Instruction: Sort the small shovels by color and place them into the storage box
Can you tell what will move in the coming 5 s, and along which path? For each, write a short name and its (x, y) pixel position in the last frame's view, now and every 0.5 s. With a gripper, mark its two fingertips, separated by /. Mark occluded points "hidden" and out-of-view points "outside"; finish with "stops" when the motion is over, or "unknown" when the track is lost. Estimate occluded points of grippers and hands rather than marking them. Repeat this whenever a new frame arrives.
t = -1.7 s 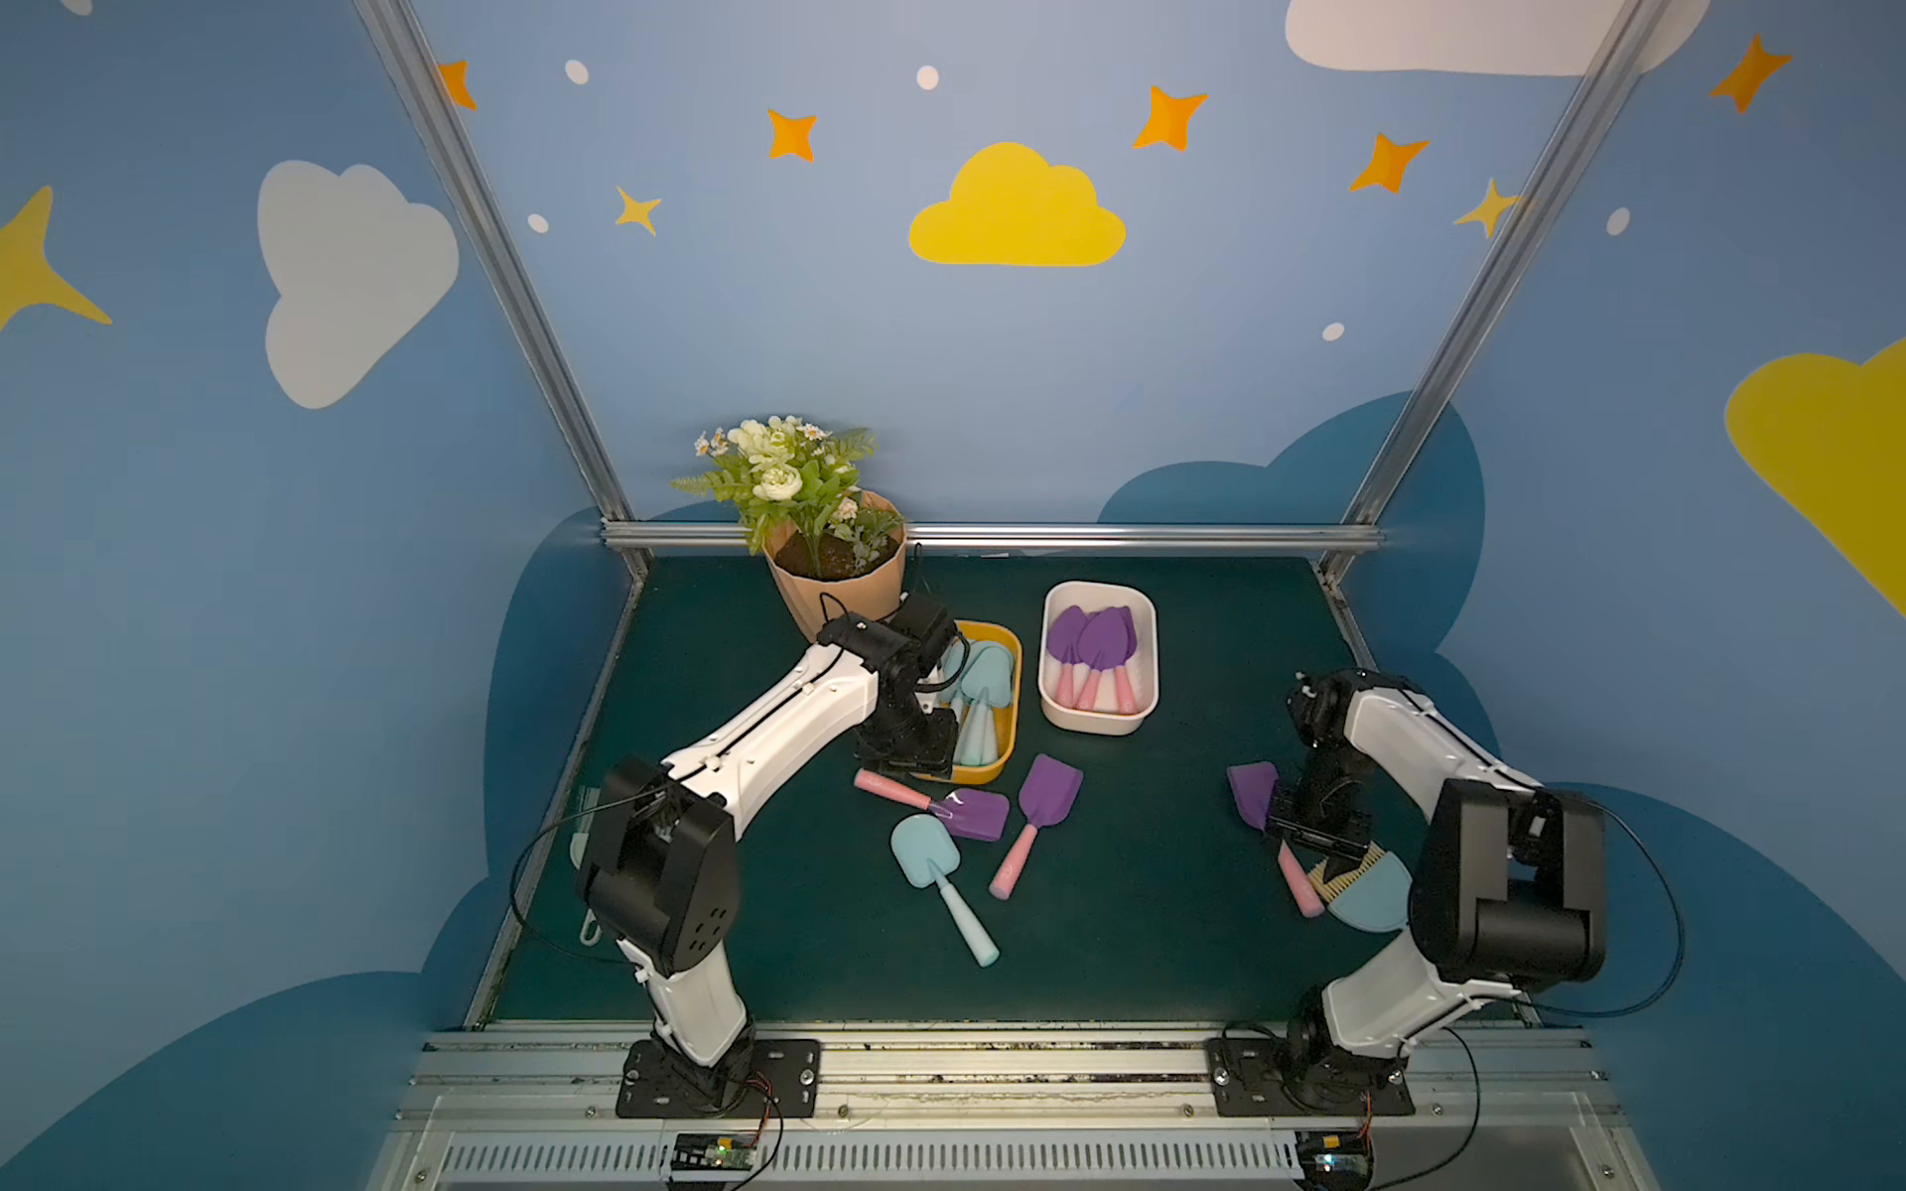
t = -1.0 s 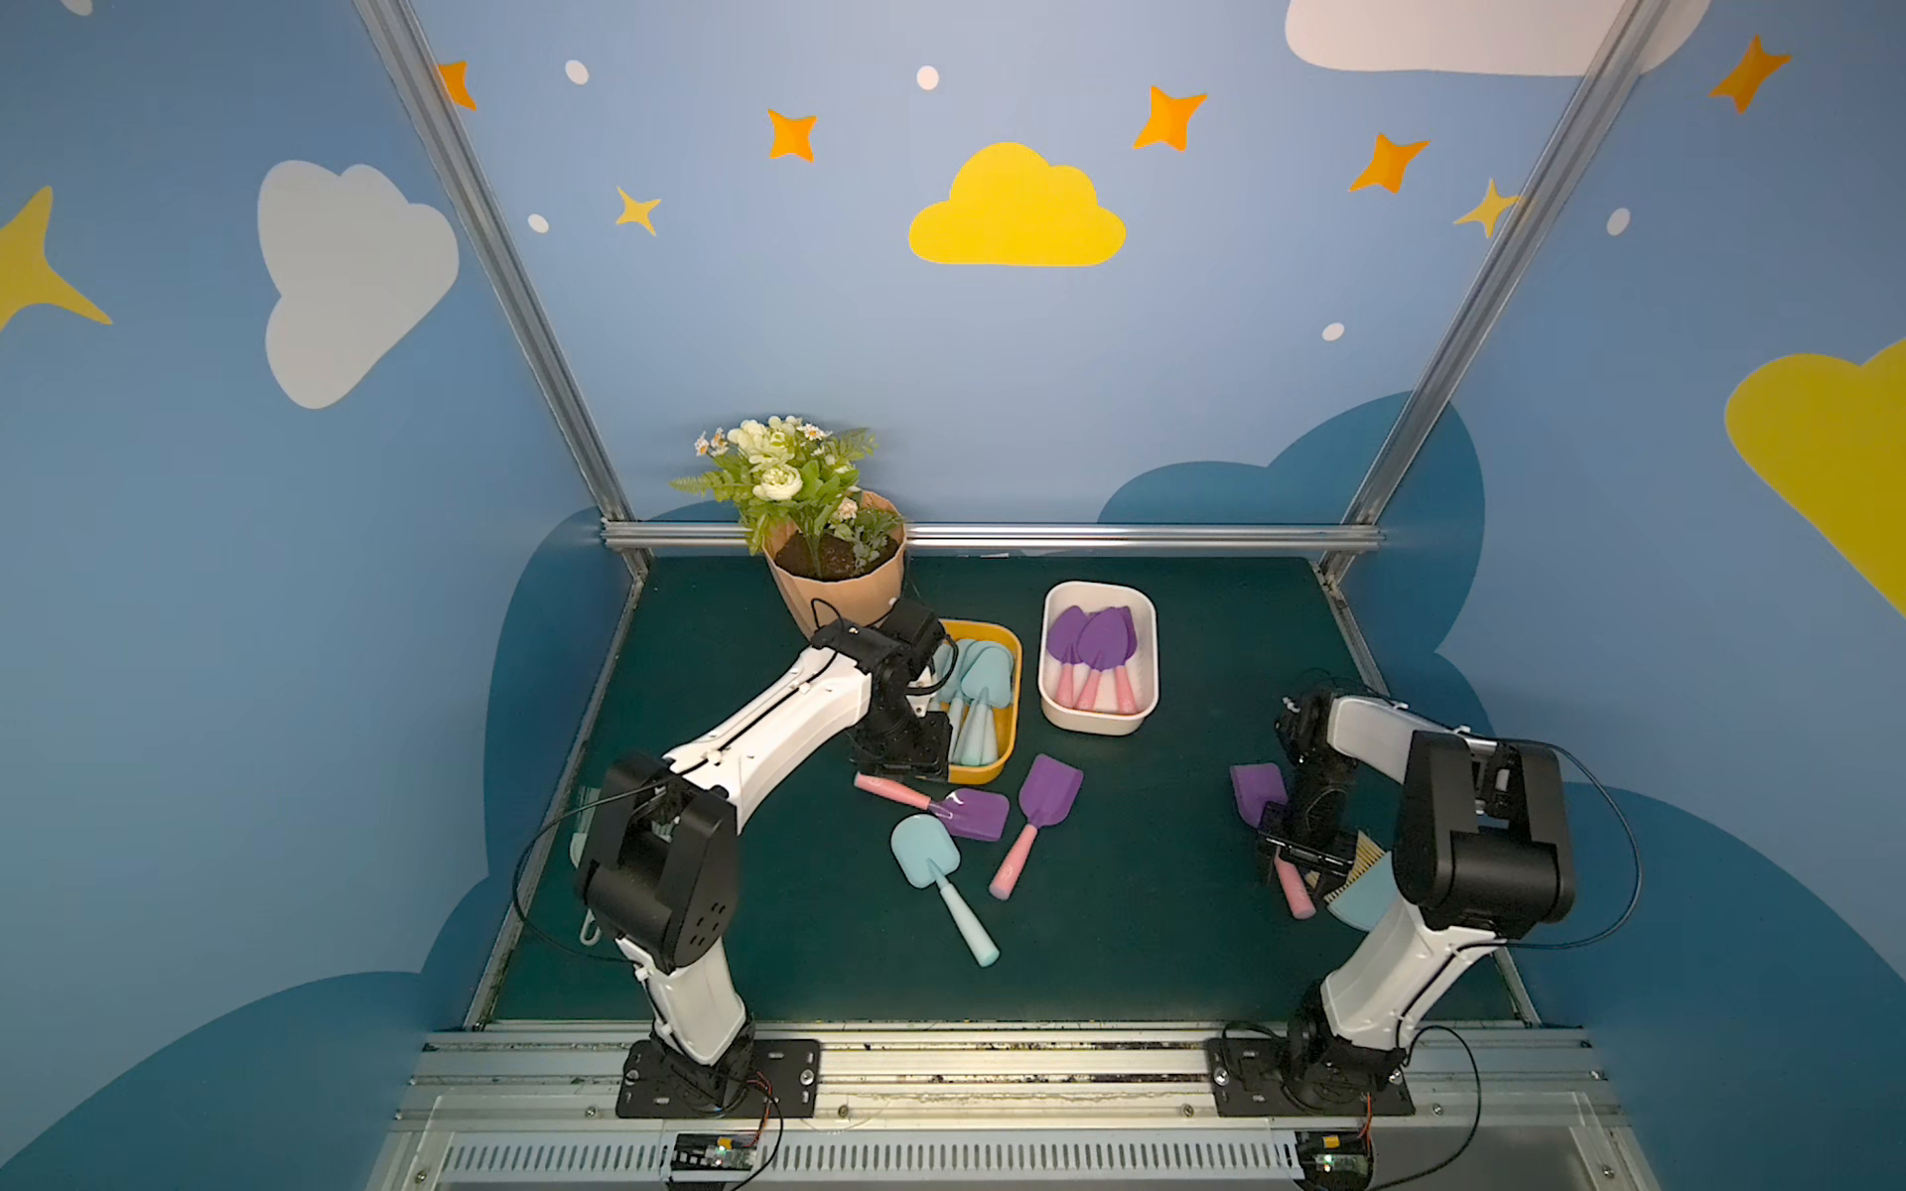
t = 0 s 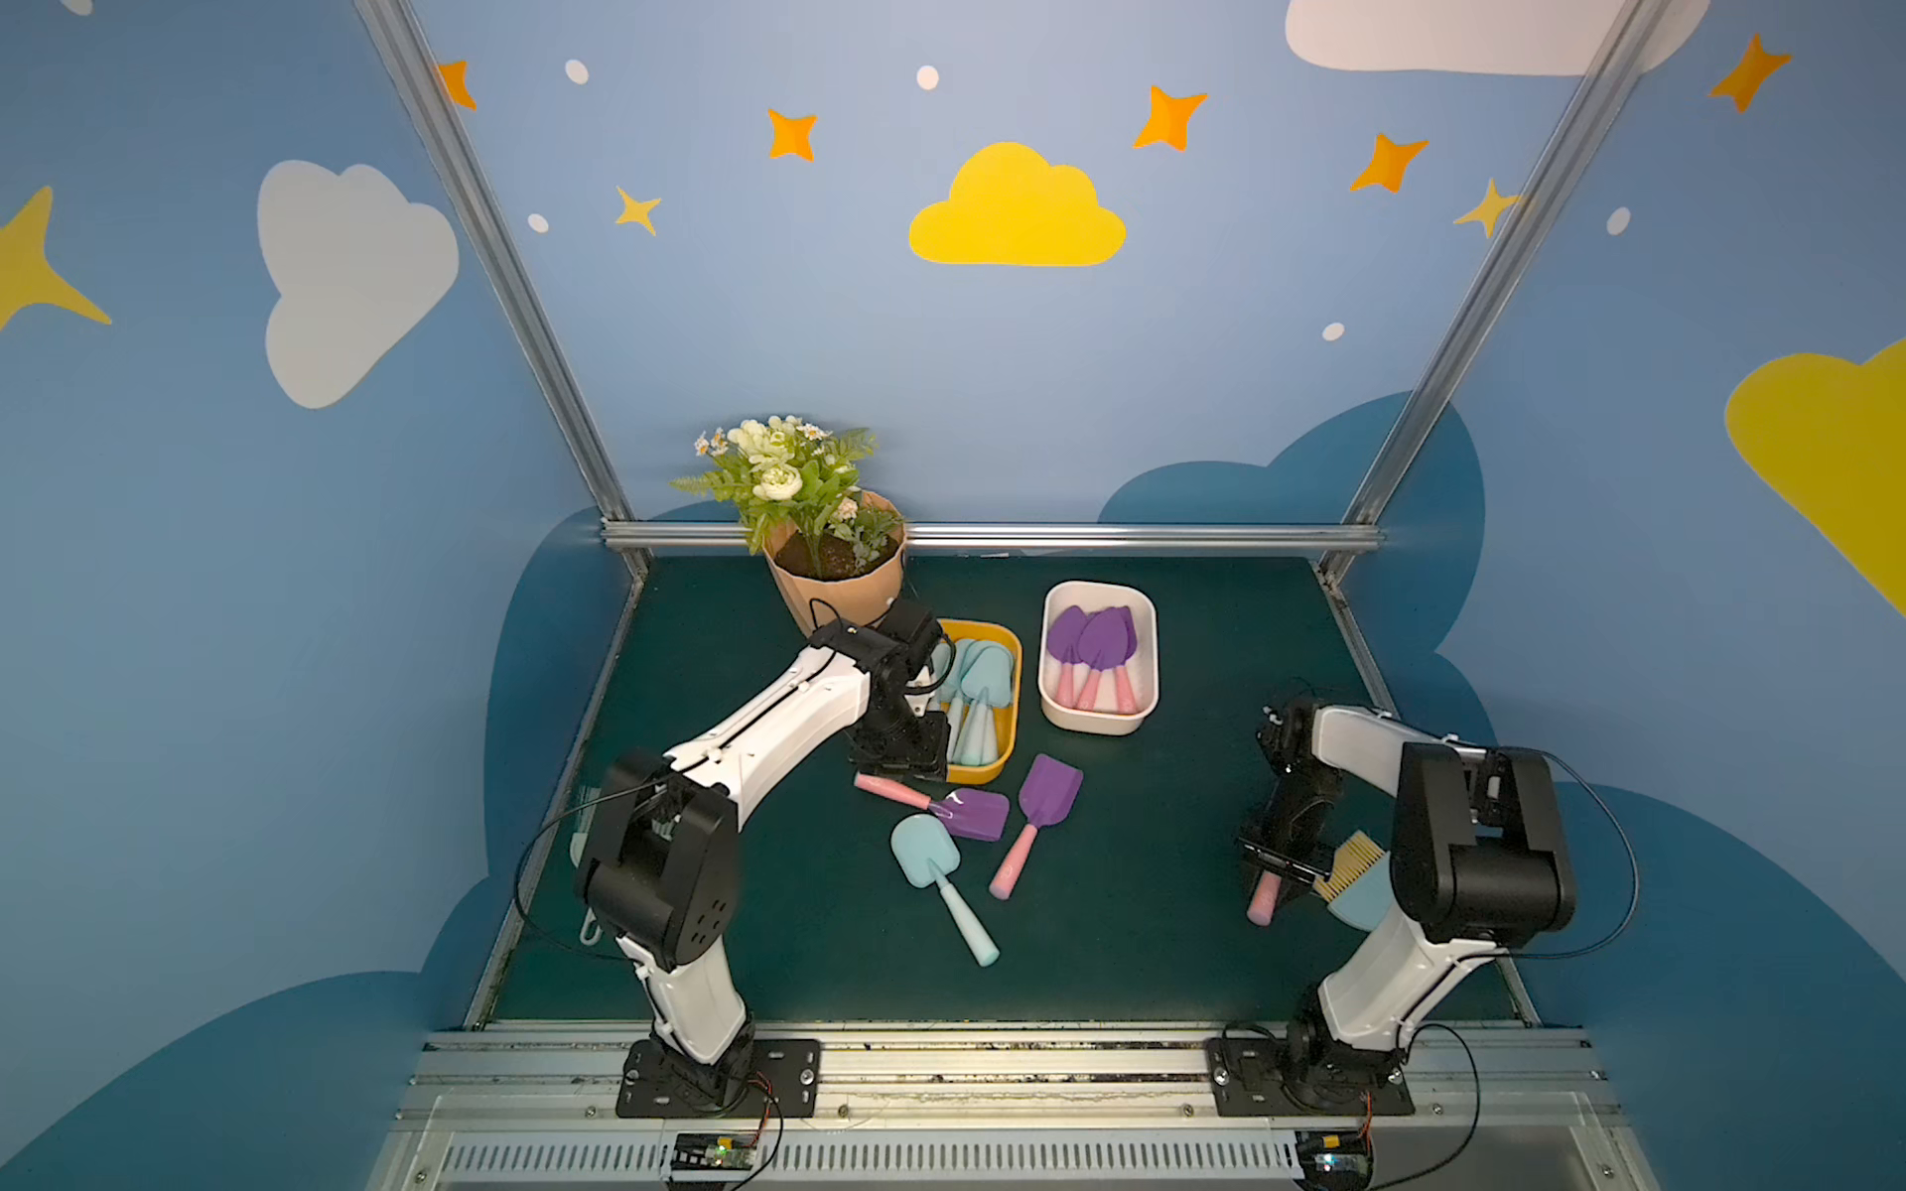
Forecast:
purple shovel with pink handle: (1278, 849) (1261, 773) (1245, 697) (1203, 650) (1144, 622) (1113, 628) (1108, 639) (1108, 649) stops
robot's left gripper: (913, 776)/(945, 776) (907, 774)/(939, 774) (889, 787)/(923, 786) (877, 795)/(913, 792) (874, 806)/(910, 802) stops
robot's right gripper: (1252, 898)/(1277, 909) (1253, 888)/(1270, 895) (1249, 770)/(1267, 775) (1176, 663)/(1193, 666) (1134, 657)/(1149, 660) (1106, 669)/(1120, 671) (1100, 683)/(1114, 684) (1104, 692)/(1118, 693) stops

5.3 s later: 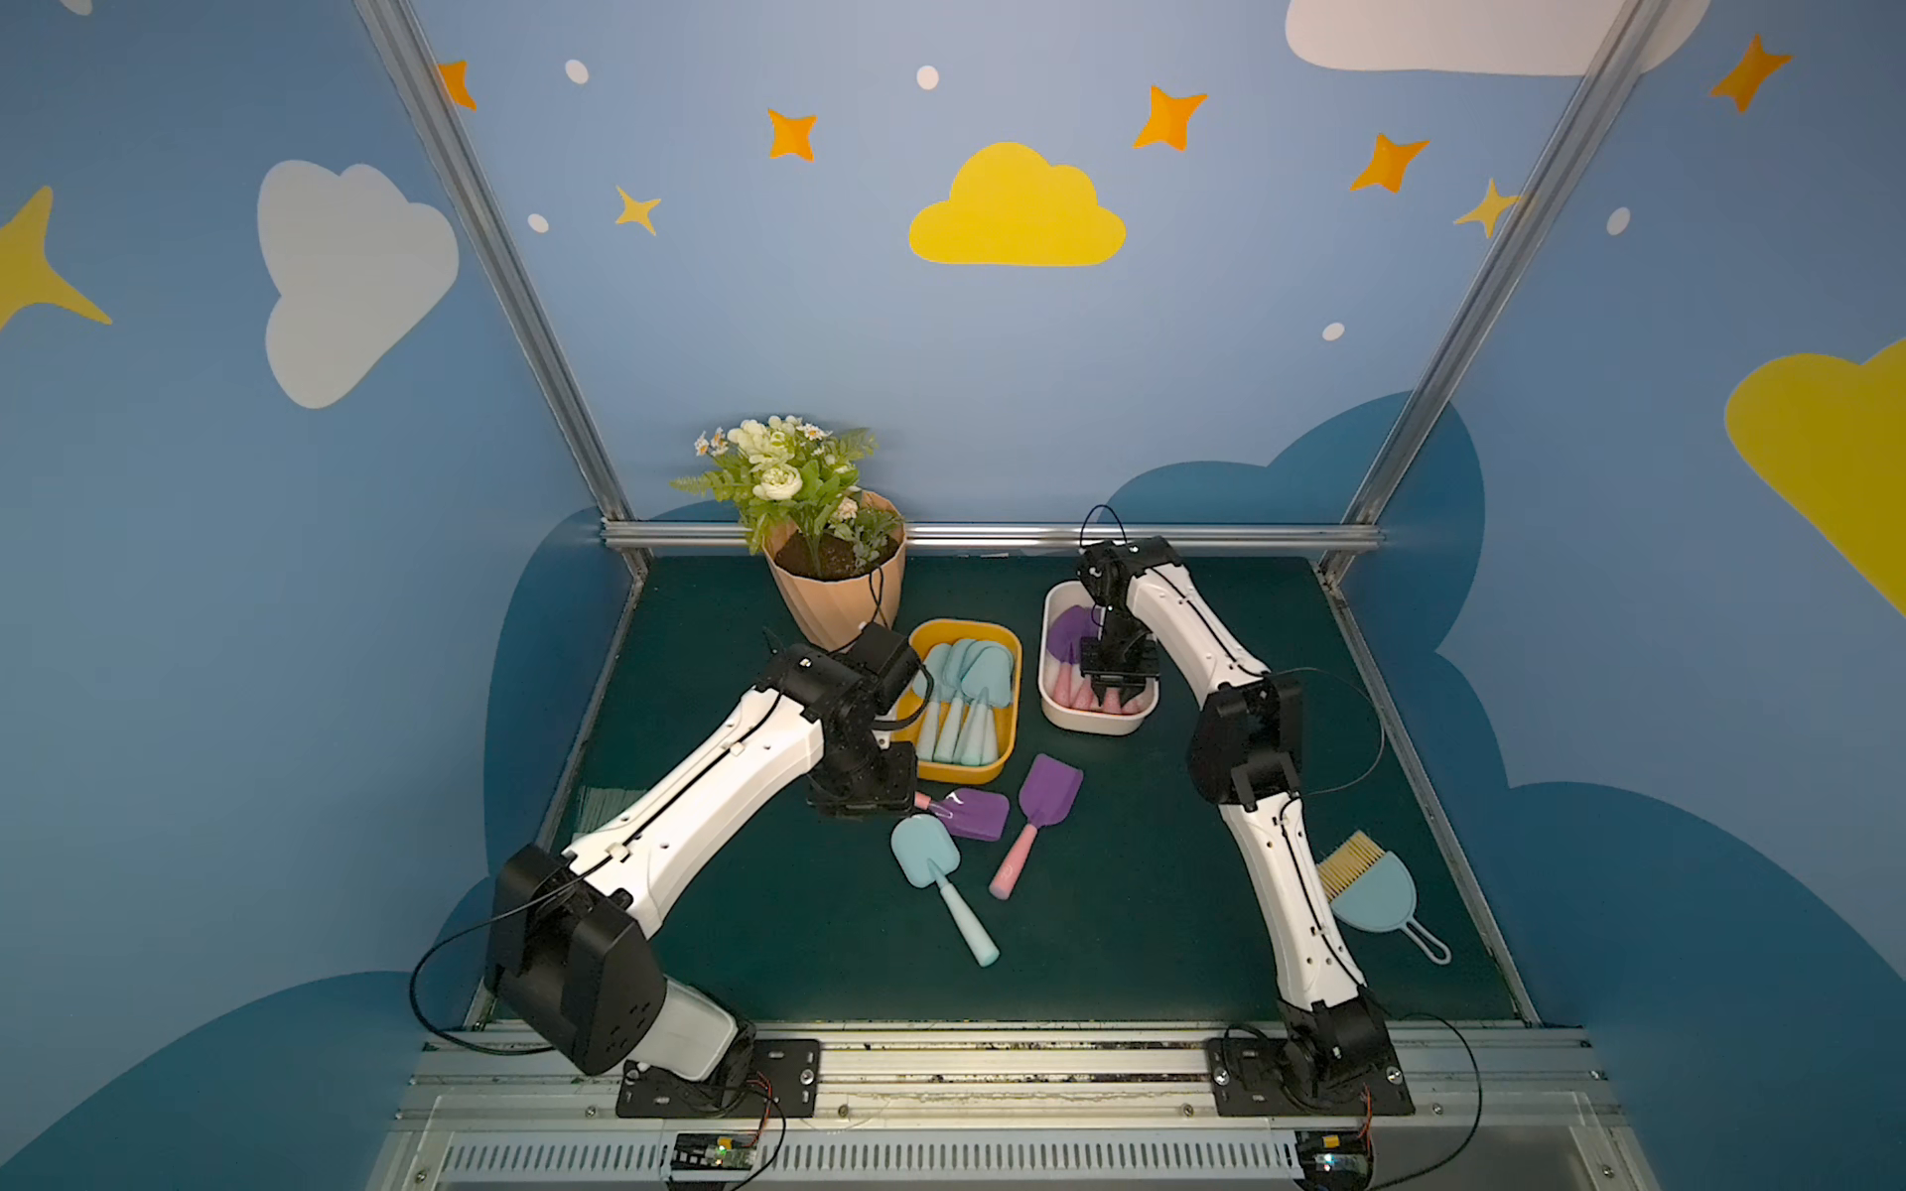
robot's left gripper: (876, 815)/(912, 812) (877, 815)/(913, 813) (877, 818)/(914, 816) (880, 834)/(919, 833) (890, 906)/(930, 902) (950, 957)/(988, 945) (968, 960)/(1004, 944) (966, 963)/(1000, 948) (969, 963)/(993, 952) stops
robot's right gripper: (1103, 702)/(1120, 703) (1101, 701)/(1123, 702) (1114, 648)/(1145, 649) (1130, 667)/(1167, 668) (1158, 769)/(1194, 772) (1172, 795)/(1209, 797) stops

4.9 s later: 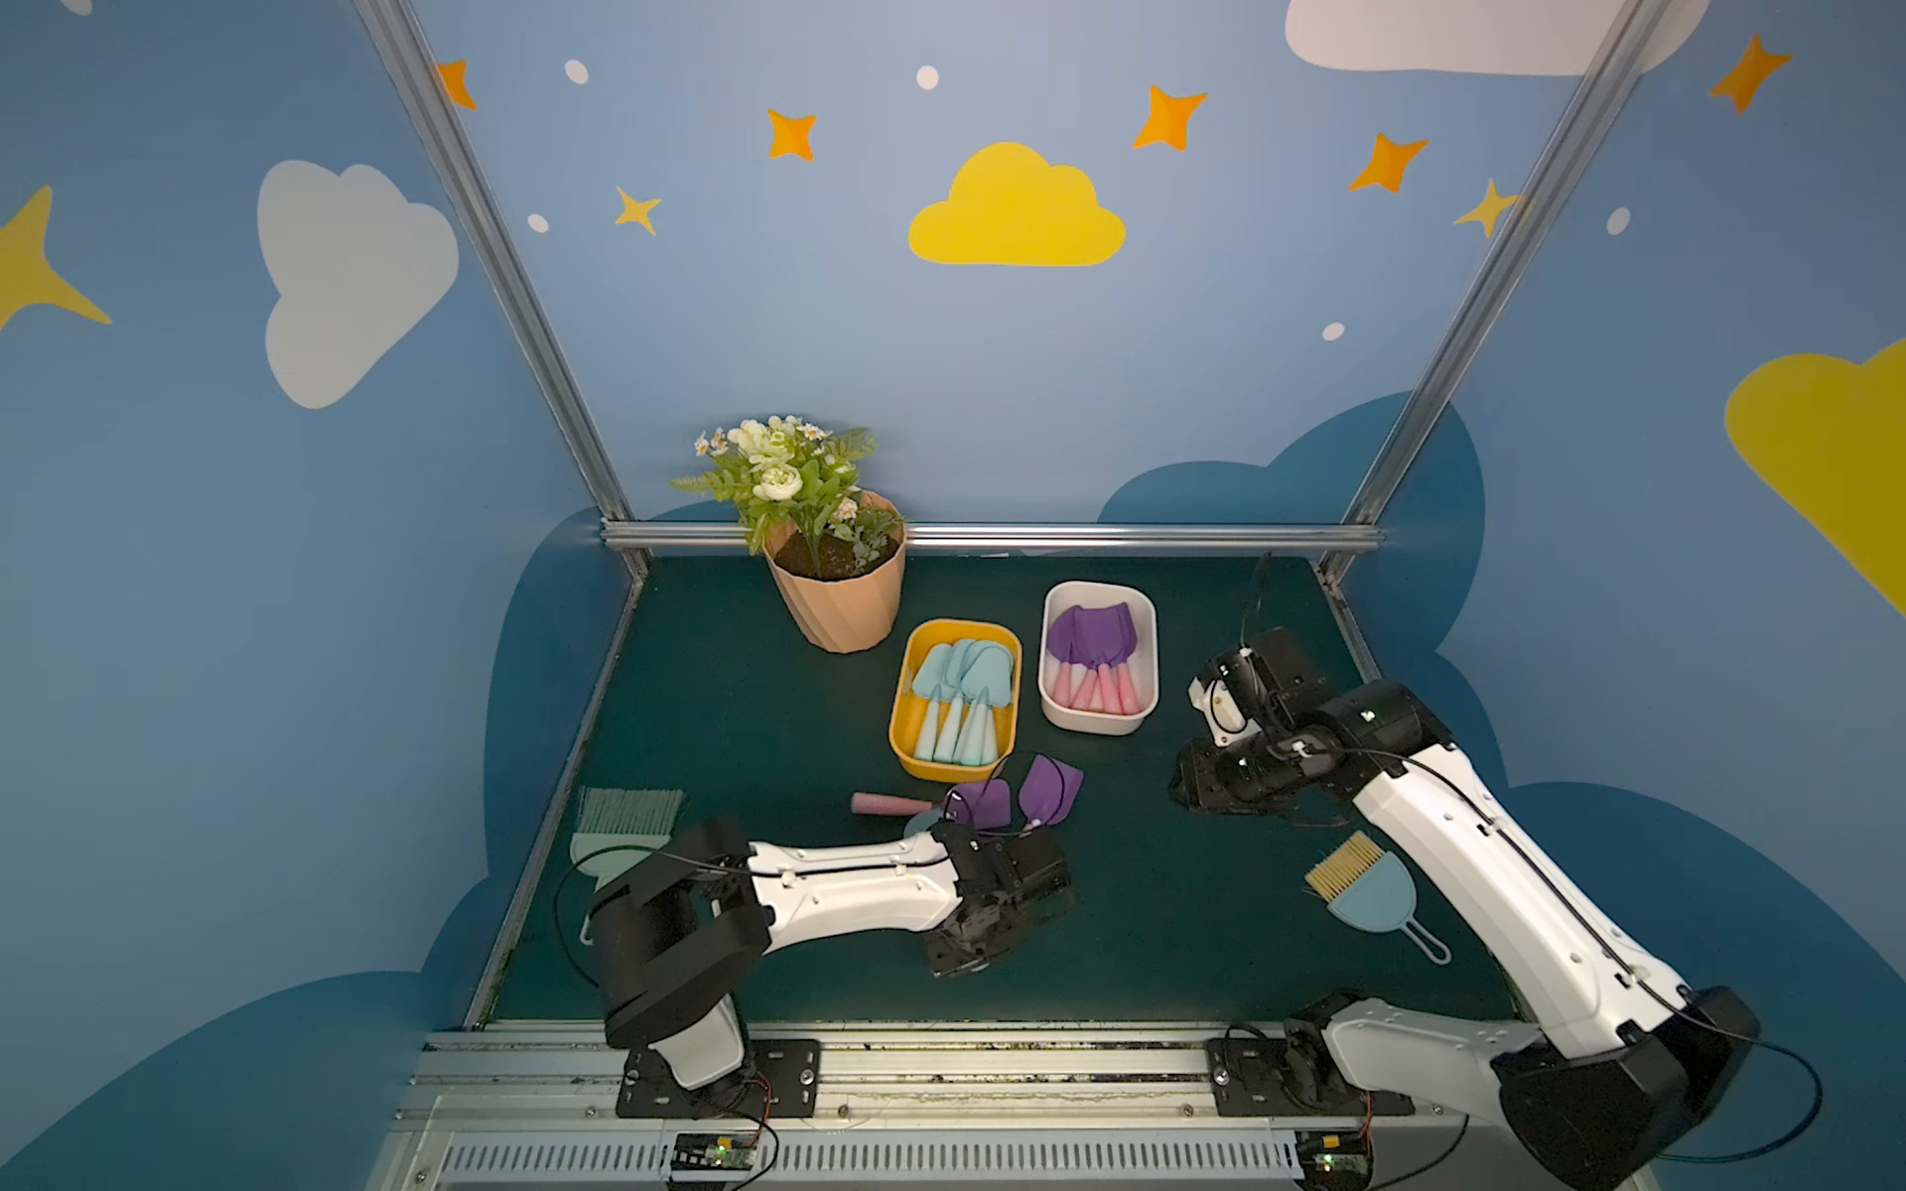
light blue shovel: (944, 878) (929, 875) (920, 812) (937, 705) (946, 672) (939, 690) stops
robot's left gripper: (975, 958)/(981, 956) (955, 960)/(960, 958) (953, 922)/(959, 920) (942, 762)/(947, 761) (950, 740)/(955, 740) (933, 742)/(938, 742) stops

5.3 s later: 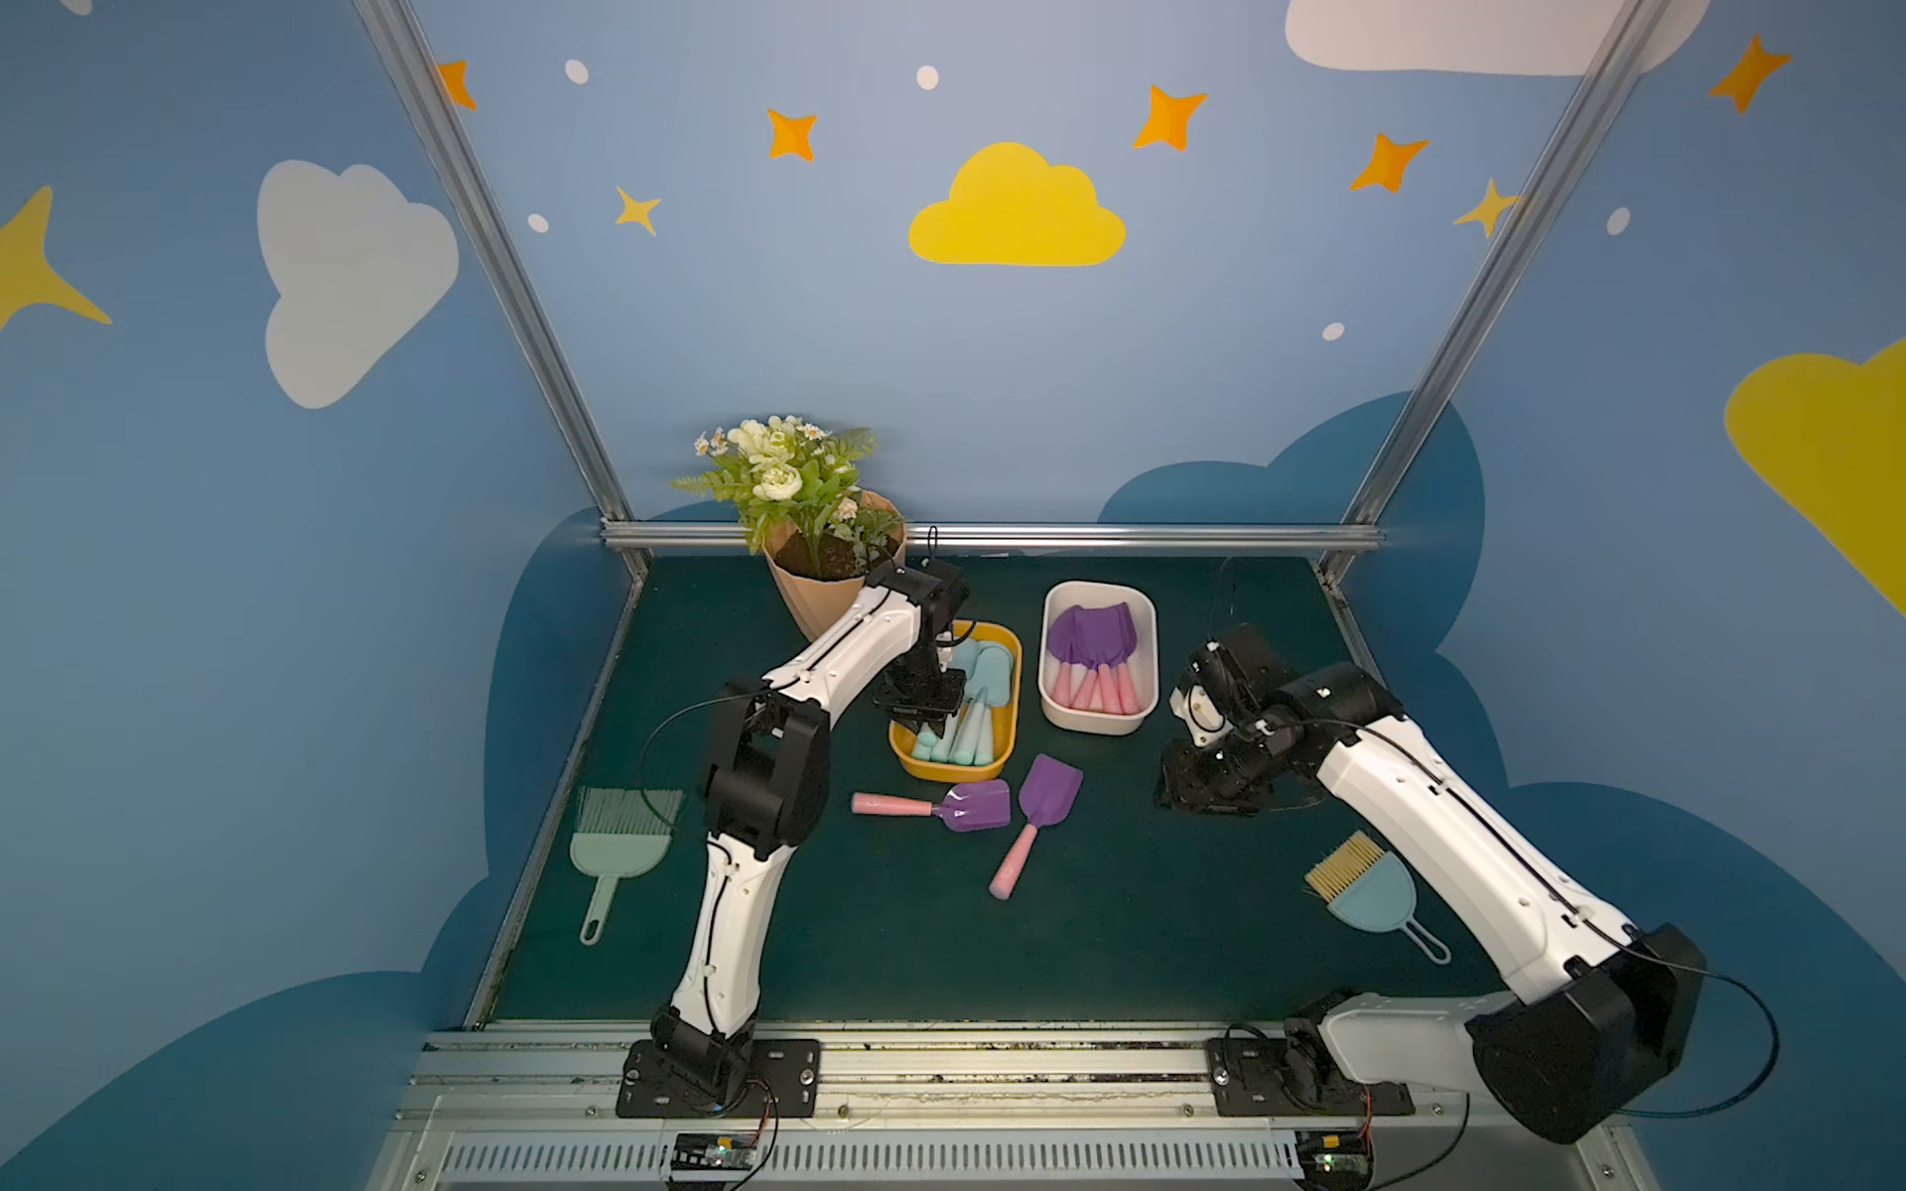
robot's left gripper: (933, 732)/(938, 733) (930, 746)/(934, 747) (929, 748)/(936, 748) (925, 744)/(940, 745) (923, 705)/(950, 707) (881, 727)/(913, 727) (819, 779)/(854, 775) (798, 800)/(833, 794) stops
robot's right gripper: (1157, 801)/(1192, 803) (1155, 803)/(1189, 805) (1153, 804)/(1187, 806) (1153, 804)/(1186, 806) (1151, 801)/(1185, 804) (1134, 796)/(1166, 804) (1058, 820)/(1094, 828) (1010, 844)/(1050, 854) (995, 855)/(1035, 868) (987, 865)/(1026, 879) (988, 872)/(1022, 884)

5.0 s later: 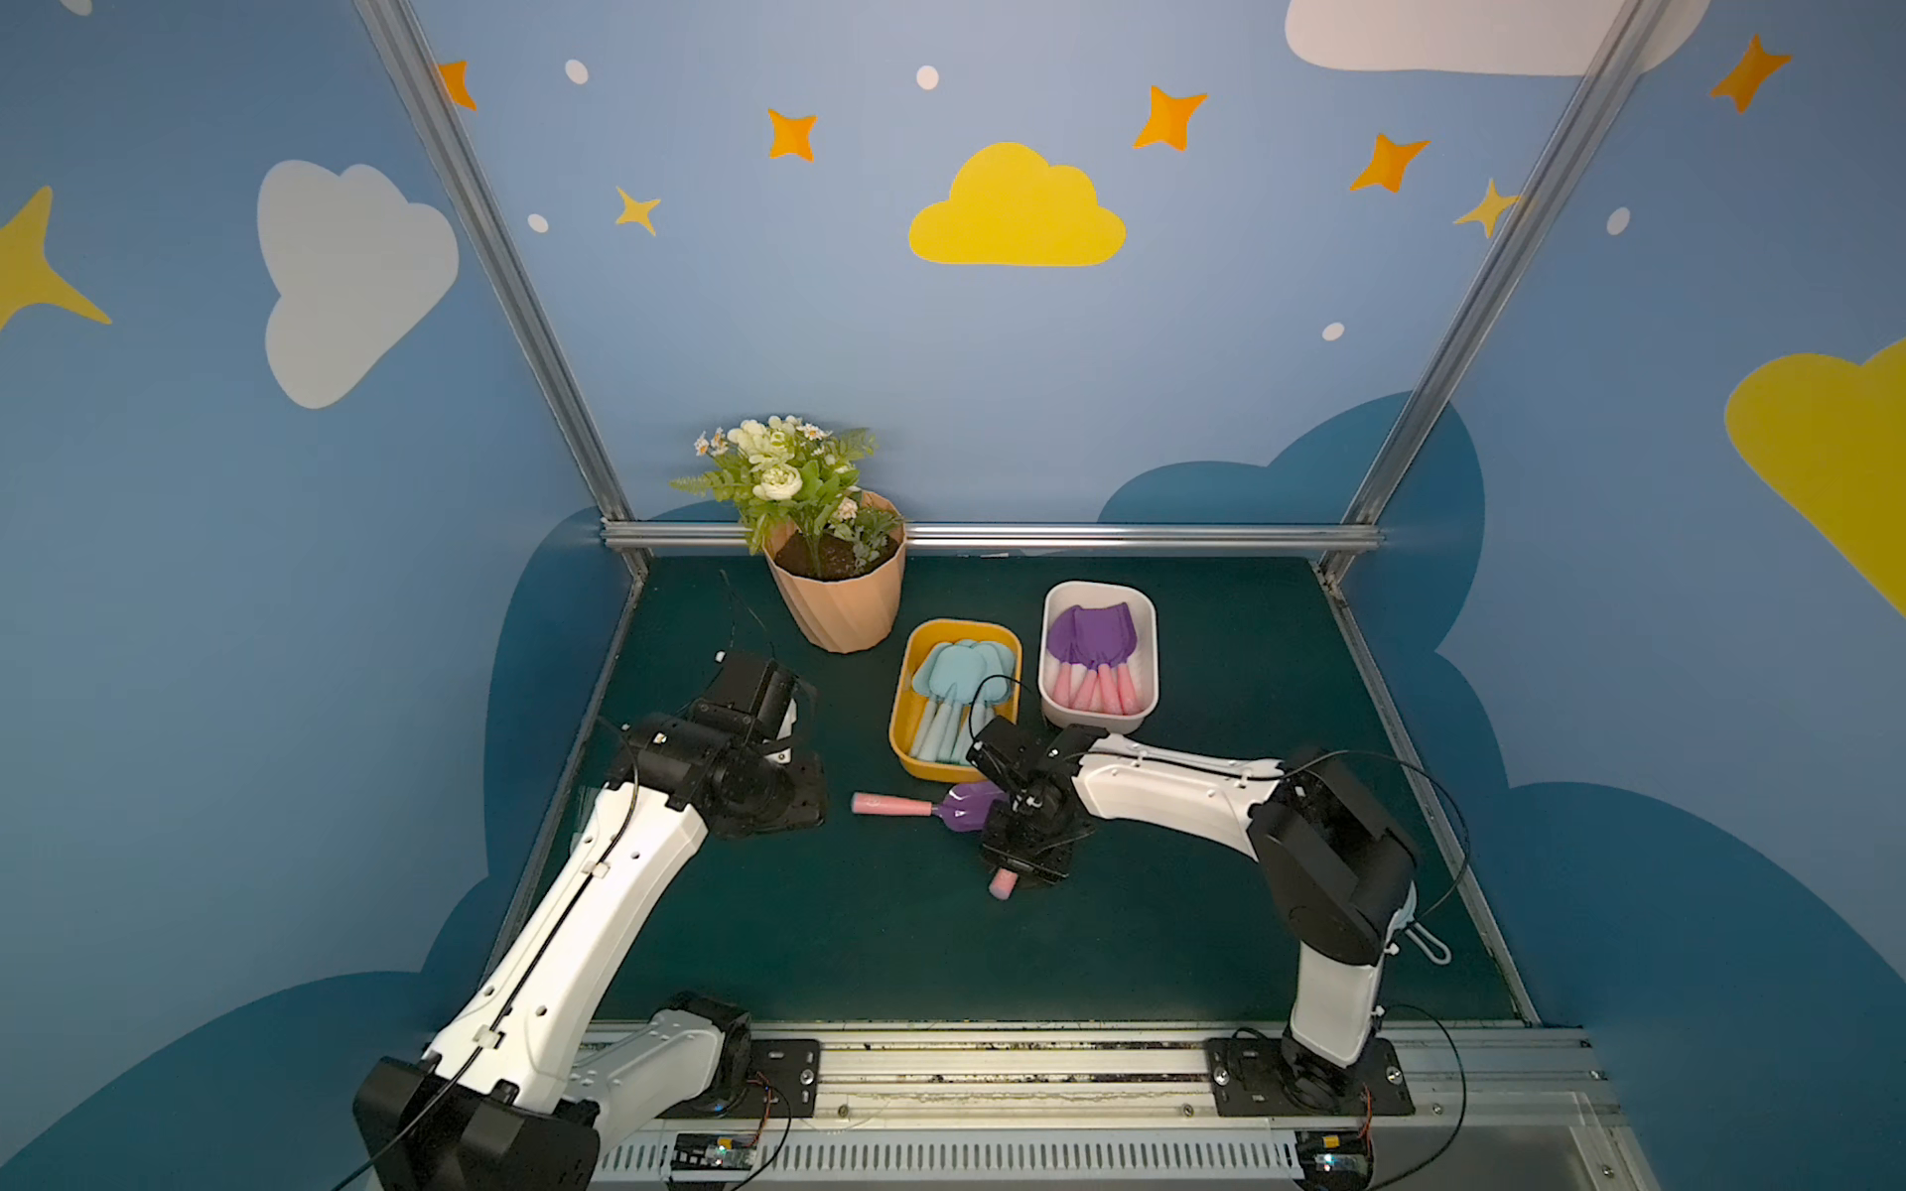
purple shovel with pink handle: (1036, 822) (1034, 824) (1036, 824) (1050, 820) (1086, 793) (1118, 719) (1138, 659) (1128, 640) (1121, 642) stops
robot's right gripper: (988, 872)/(1021, 884) (995, 879)/(1019, 888) (1005, 884)/(1022, 891) (1023, 879)/(1039, 885) (1073, 860)/(1091, 864) (1109, 764)/(1127, 765) (1125, 713)/(1141, 714) (1123, 690)/(1139, 693) stops

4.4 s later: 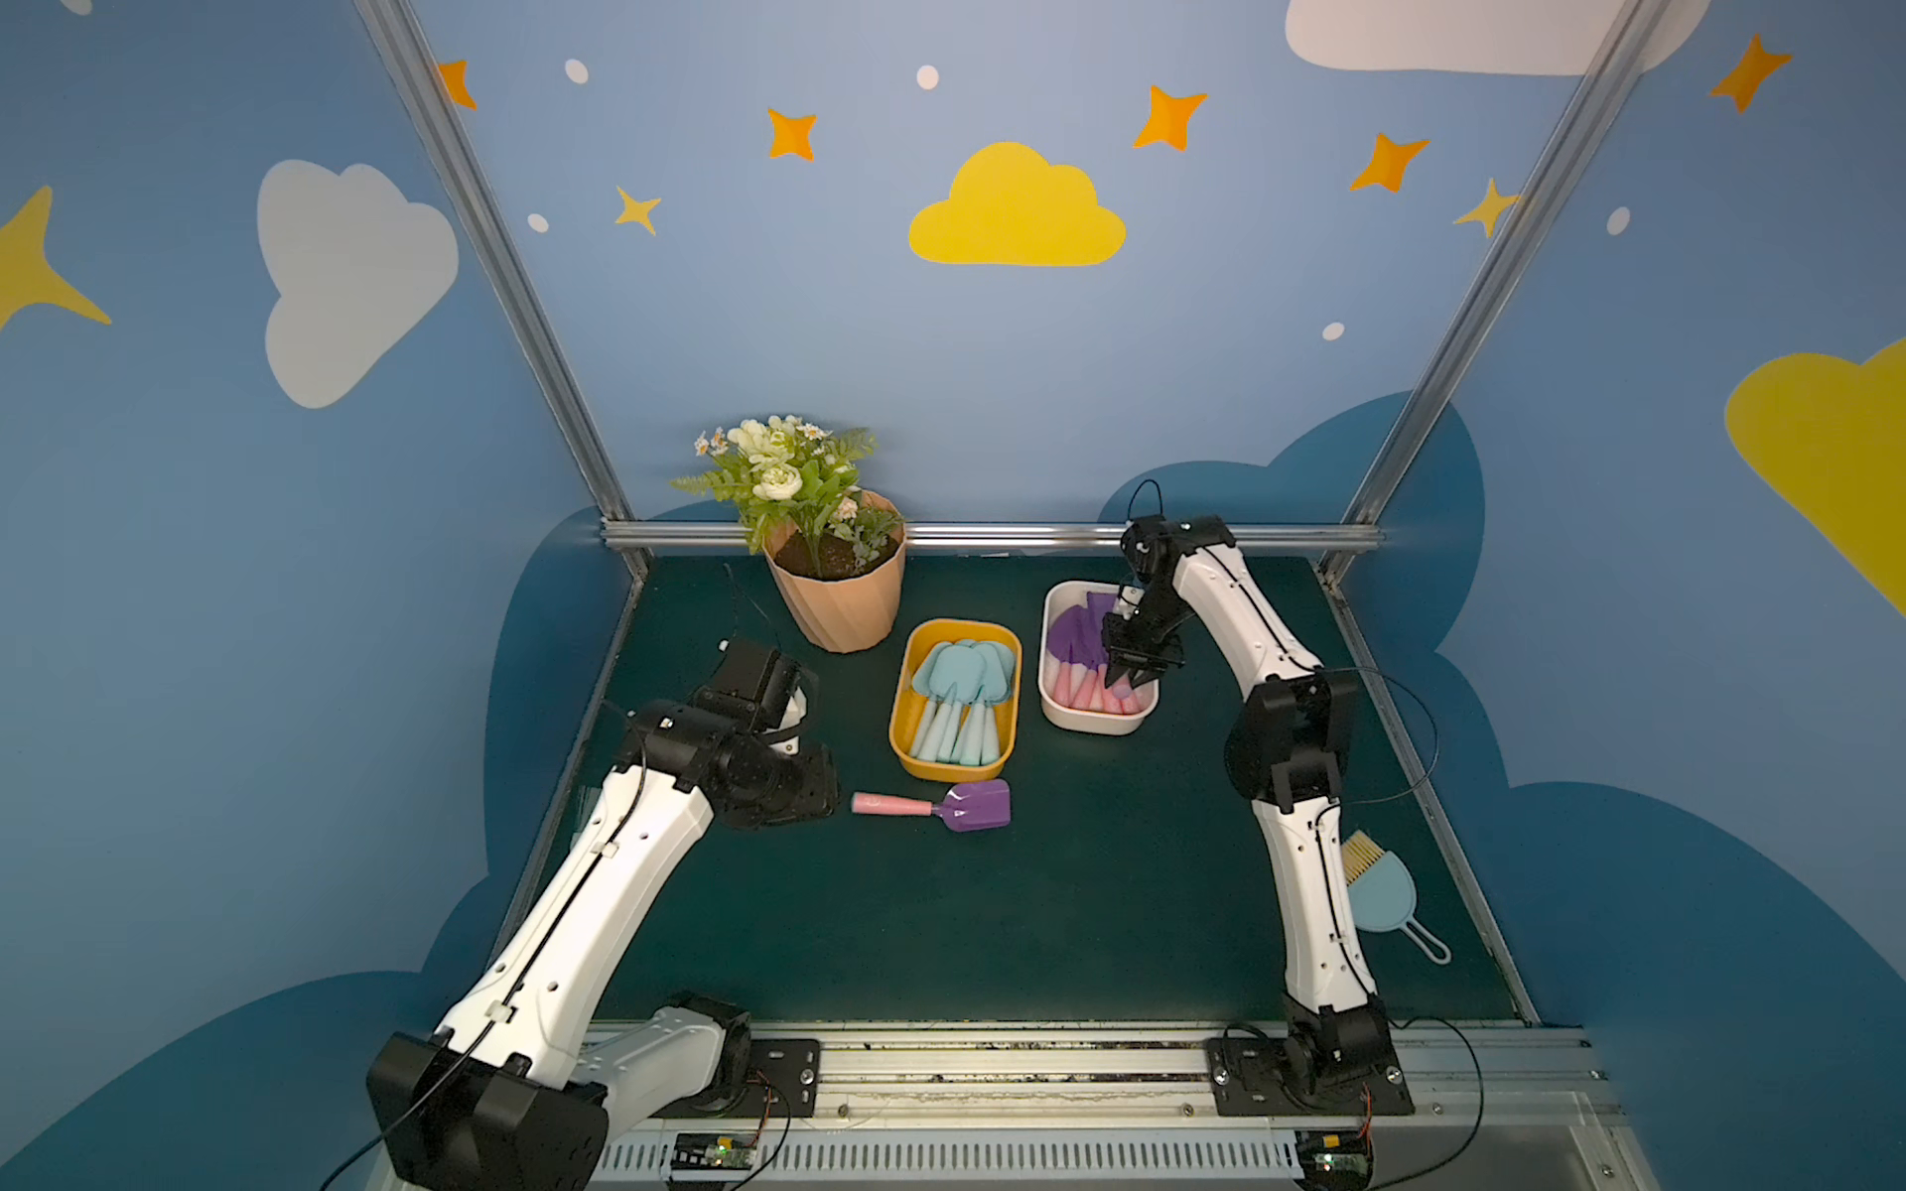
robot's left gripper: (808, 804)/(843, 796) (809, 805)/(844, 797) (809, 805)/(844, 797) (809, 805)/(844, 797) (811, 805)/(846, 798) (867, 757)/(898, 768) (873, 800)/(891, 834) (863, 791)/(877, 824) (866, 791)/(880, 825) (874, 797)/(885, 823) (867, 834)/(877, 857)
robot's right gripper: (1108, 684)/(1123, 688) (1111, 687)/(1125, 689) (1111, 697)/(1125, 699) (1108, 701)/(1131, 704) (1141, 633)/(1171, 637) (1190, 694)/(1225, 701) (1227, 734)/(1264, 740) (1239, 741)/(1277, 746) (1245, 739)/(1284, 743) stops

